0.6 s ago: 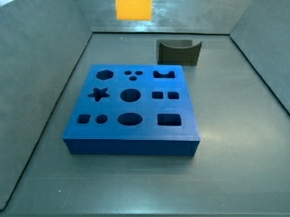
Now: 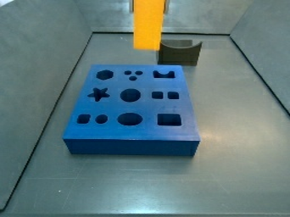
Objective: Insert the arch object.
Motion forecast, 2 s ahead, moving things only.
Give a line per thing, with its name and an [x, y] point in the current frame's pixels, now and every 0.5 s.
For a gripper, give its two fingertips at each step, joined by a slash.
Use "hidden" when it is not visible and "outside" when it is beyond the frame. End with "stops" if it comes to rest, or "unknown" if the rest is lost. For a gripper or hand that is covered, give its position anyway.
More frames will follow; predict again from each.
yellow arch block: [148, 22] [150, 37] [160, 54] [168, 60] [168, 72]
robot gripper: [131, 12]/[166, 13] [135, 34]/[165, 35] [147, 53]/[175, 53] [155, 60]/[182, 61] [155, 76]/[180, 76]

